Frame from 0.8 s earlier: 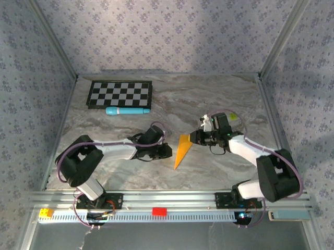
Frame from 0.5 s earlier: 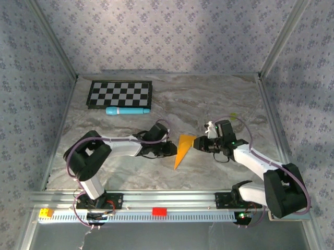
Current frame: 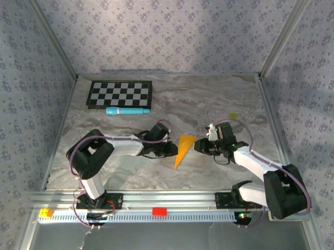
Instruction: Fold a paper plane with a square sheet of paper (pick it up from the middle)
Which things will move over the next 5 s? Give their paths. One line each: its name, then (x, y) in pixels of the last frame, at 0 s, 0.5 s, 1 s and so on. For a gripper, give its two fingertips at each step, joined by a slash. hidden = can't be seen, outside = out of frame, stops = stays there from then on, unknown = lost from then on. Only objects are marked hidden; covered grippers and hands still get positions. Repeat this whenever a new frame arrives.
orange paper plane: (184, 148) (184, 148) (185, 148) (186, 148) (187, 148) (180, 146) (171, 143) (165, 145) stops
robot's left gripper: (175, 154)/(177, 153) (175, 154)/(178, 154) (177, 154)/(179, 153) (179, 154)/(181, 154) (181, 154)/(183, 154) (184, 154)/(184, 154) (172, 144)/(172, 144) (163, 150)/(163, 150) (162, 150)/(163, 150) stops
robot's right gripper: (193, 147)/(196, 148) (193, 147)/(196, 148) (190, 151)/(193, 152) (188, 154)/(191, 154) (189, 154)/(190, 154) (189, 154)/(190, 154) (190, 148)/(192, 148) stops

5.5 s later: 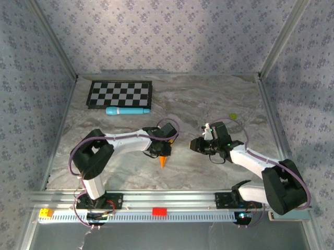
robot's left gripper: (163, 152)/(165, 153) (163, 153)/(166, 153) (163, 153)/(169, 153) (165, 151)/(172, 151) (166, 151)/(173, 150) (167, 151)/(174, 150) (168, 148)/(175, 147) (140, 133)/(159, 130) (83, 134)/(102, 126) (92, 129)/(110, 126) (94, 122)/(111, 120)
robot's right gripper: (189, 146)/(192, 147) (189, 146)/(192, 147) (189, 146)/(192, 147) (190, 144)/(194, 146) (192, 144)/(196, 145) (193, 144)/(197, 145) (196, 143)/(200, 144) (212, 124)/(227, 128) (220, 121)/(235, 121) (222, 121)/(240, 121) (222, 120)/(240, 121)

